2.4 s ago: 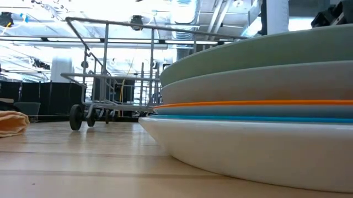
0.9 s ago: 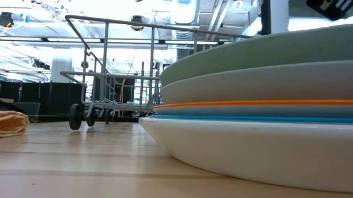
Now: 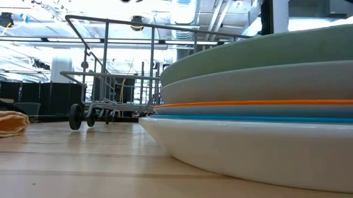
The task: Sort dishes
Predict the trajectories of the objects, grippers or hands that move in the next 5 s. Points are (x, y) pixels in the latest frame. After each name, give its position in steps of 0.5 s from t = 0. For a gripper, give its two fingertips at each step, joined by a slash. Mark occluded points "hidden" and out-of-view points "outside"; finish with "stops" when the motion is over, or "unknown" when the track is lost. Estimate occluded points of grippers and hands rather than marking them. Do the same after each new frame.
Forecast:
green plate: (287, 65) (287, 65) (289, 69) (292, 70) (295, 71) (293, 70) (284, 68) (281, 67) stops
left gripper: outside (176, 25)/(157, 22) (174, 74)/(186, 65) (174, 80)/(193, 66) (174, 85)/(200, 67) (176, 82)/(200, 66) (181, 68)/(190, 64) (169, 71)/(179, 68) (158, 74)/(168, 73) (160, 79)/(170, 75) (165, 84)/(175, 78)

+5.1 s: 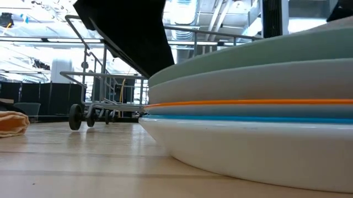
beige plate: (292, 55) (281, 43) (284, 43) (286, 43) (288, 44) (285, 43) (268, 32) (240, 8) hidden hidden hidden
green plate: (280, 66) (287, 65) (289, 63) (290, 63) (291, 63) (289, 62) (283, 64) (278, 68) stops
left gripper: (167, 85)/(176, 78) (163, 95)/(179, 84) (163, 95)/(179, 84) (164, 95)/(180, 84) (165, 95)/(181, 84) (165, 93)/(182, 81) (164, 90)/(181, 78) outside outside outside outside

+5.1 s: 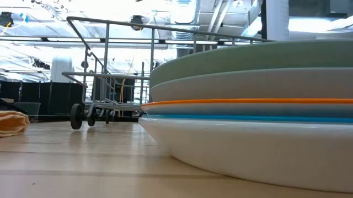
beige plate: hidden hidden hidden hidden (234, 1) (201, 1) hidden hidden hidden hidden hidden
right gripper: outside outside outside outside outside (200, 18)/(205, 7) (196, 9)/(201, 3) (193, 1)/(197, 0) stops

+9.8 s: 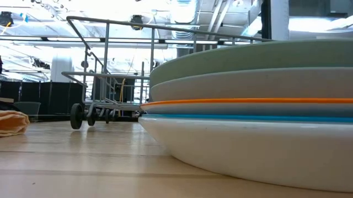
beige plate: hidden hidden (160, 1) (160, 5) (159, 5) (169, 2) (183, 0) (226, 0) (252, 16) (263, 30) (263, 35)
left gripper: outside outside outside outside outside outside outside outside (251, 0)/(248, 1) (257, 2)/(253, 4) (259, 5)/(254, 7)

